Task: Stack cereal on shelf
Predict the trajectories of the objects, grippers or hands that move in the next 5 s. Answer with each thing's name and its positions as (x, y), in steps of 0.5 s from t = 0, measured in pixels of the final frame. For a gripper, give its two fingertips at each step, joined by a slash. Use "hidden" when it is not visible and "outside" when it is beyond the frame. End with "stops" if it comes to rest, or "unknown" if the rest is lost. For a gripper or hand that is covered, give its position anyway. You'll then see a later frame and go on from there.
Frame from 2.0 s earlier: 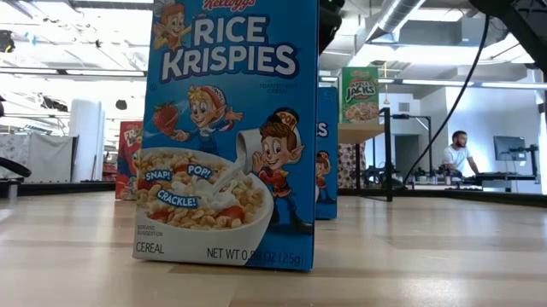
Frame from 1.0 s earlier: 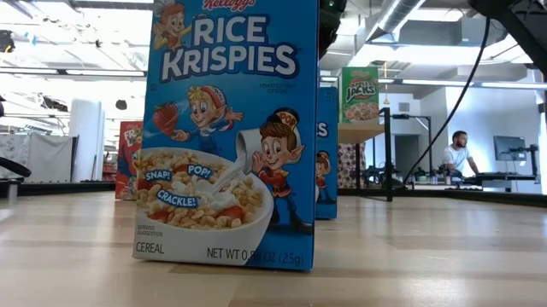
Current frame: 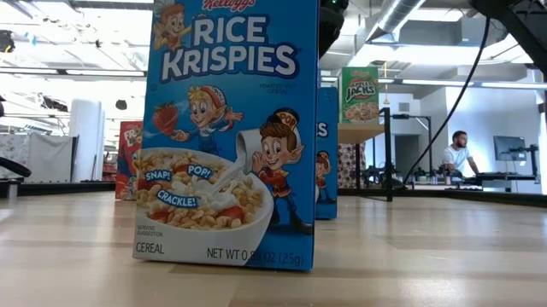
robot's right gripper: (308, 68)/(306, 72) (311, 50)/(309, 55) (313, 56)/(313, 61) (304, 65)/(311, 68) (298, 57)/(309, 59) (297, 59)/(309, 62) (297, 81)/(310, 82) (307, 73)/(320, 72) (322, 72)/(335, 73) (323, 87)/(334, 91) (300, 77)/(311, 81)

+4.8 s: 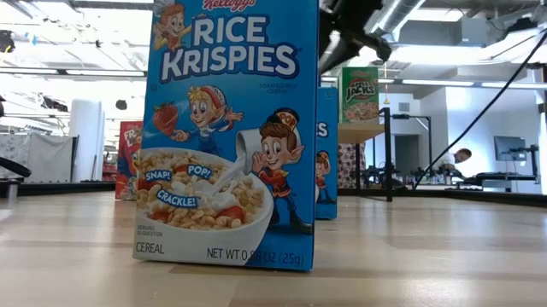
robot's right gripper: (310, 70)/(321, 75) (292, 85)/(304, 88) (295, 93)/(306, 96) (298, 104)/(310, 106) (296, 106)/(307, 108) (294, 106)/(305, 108) (298, 80)/(309, 83) (292, 44)/(296, 48) (299, 57)/(300, 60) (300, 69)/(300, 72) (299, 86)/(299, 88)

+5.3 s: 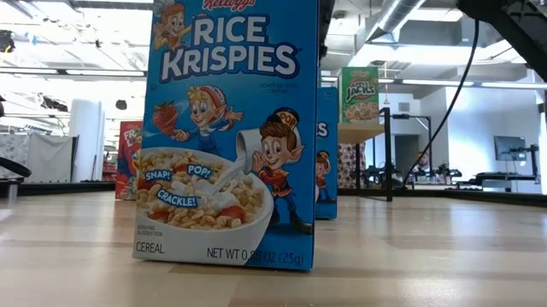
robot's right gripper: (298, 93)/(299, 95) (300, 96)/(300, 97) (294, 96)/(295, 97) (292, 100)/(294, 100) (297, 101)/(298, 102) (296, 101)/(297, 101) (293, 111)/(295, 111) (293, 111)/(295, 110) (289, 111)/(292, 111) (291, 112)/(293, 112) (295, 113)/(297, 112)

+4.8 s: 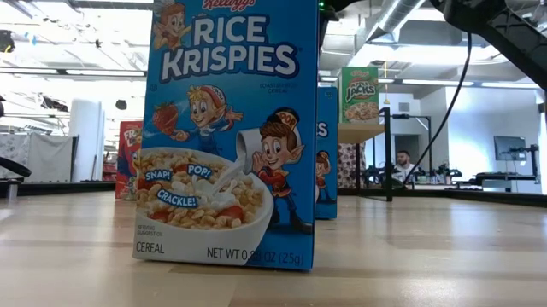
robot's right gripper: (293, 113)/(295, 112) (299, 114)/(300, 113) (299, 114)/(301, 112) (301, 115)/(303, 113) (297, 114)/(300, 112) (297, 112)/(299, 110) (301, 86)/(303, 87) (309, 50)/(310, 60) (309, 28)/(310, 44) (311, 38)/(309, 57) (300, 39)/(299, 64)

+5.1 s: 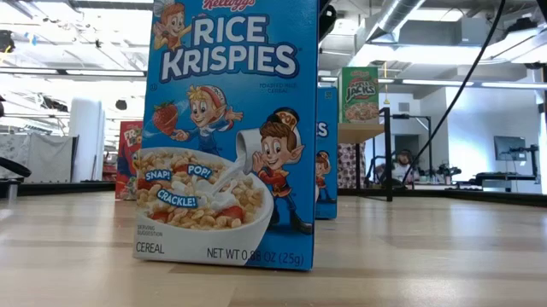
blue Rice Krispies box: (296, 153) (296, 153) (296, 153) (296, 153) (296, 152) (296, 151) (297, 115) (292, 77) (297, 79) (300, 81) (300, 87)
robot's right gripper: (299, 40)/(298, 66) (299, 79)/(298, 100) (301, 101)/(300, 117) (307, 104)/(306, 117) (310, 103)/(309, 117) (311, 106)/(311, 116) (311, 80)/(310, 91) (304, 54)/(304, 65) (310, 59)/(310, 66) (315, 61)/(313, 62) (316, 68)/(314, 69)

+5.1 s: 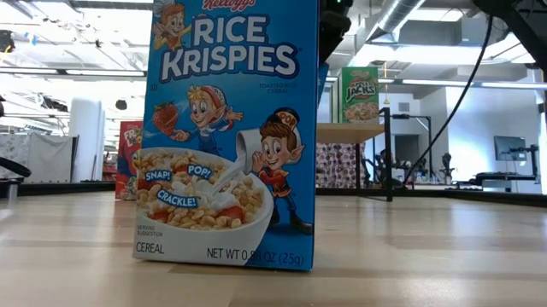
robot's right gripper: (315, 70)/(313, 70) (315, 75)/(313, 76) (312, 77)/(309, 77) (310, 76)/(307, 77) (311, 78)/(308, 77) (317, 74)/(313, 72) (320, 55)/(319, 60) (320, 29)/(318, 44) outside/(316, 15) outside outside

